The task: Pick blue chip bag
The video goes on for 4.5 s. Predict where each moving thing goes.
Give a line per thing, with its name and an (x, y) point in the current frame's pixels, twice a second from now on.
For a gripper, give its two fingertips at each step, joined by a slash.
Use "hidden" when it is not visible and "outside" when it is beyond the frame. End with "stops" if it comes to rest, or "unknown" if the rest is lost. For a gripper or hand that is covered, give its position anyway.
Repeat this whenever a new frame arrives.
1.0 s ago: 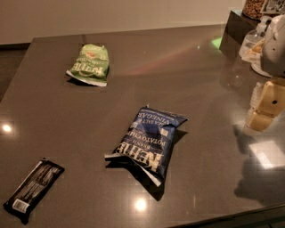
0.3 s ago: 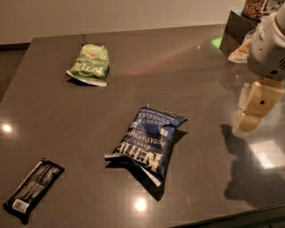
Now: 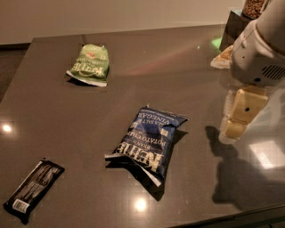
blue chip bag: (148, 142) (148, 142) (148, 142) (148, 142) (148, 142) (148, 142) (147, 141) (144, 139) (141, 136) (133, 125)
robot gripper: (212, 65)/(224, 141) (184, 78)/(205, 155) (167, 88)/(193, 163) (156, 96)/(185, 167) (144, 104)/(177, 171) (139, 109)/(172, 173) (139, 117)/(162, 165) (139, 122)/(153, 154) (138, 119)/(150, 146) (132, 104)/(147, 135)

